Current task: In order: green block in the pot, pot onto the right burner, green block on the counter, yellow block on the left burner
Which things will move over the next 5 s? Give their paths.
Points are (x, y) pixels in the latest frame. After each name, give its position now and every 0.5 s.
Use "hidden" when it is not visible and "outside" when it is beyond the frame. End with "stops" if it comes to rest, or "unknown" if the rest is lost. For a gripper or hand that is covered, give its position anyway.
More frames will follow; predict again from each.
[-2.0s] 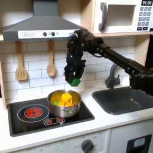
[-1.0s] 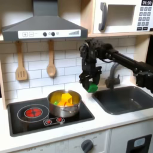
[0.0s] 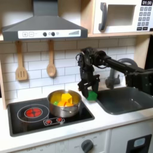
green block: (91, 95) (91, 98) (91, 101) stops
gripper: (90, 92) (90, 94) (90, 96) (84, 85) (76, 80) (72, 83) (69, 88) (66, 94) (66, 97) stops

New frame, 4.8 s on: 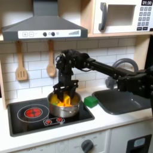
yellow block: (65, 100) (64, 100) (63, 101) (63, 101) (63, 101) (63, 101) (63, 101) (64, 101) (65, 101) (64, 92) (59, 86)
gripper: (65, 98) (66, 97) (65, 85) (64, 79) (64, 86) (65, 95) (65, 97) (65, 99) (65, 99) (65, 89) (60, 80)

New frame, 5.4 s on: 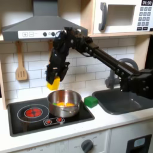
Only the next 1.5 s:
yellow block: (53, 83) (44, 96) (37, 113) (37, 114)
gripper: (54, 79) (44, 91) (38, 108) (32, 107)

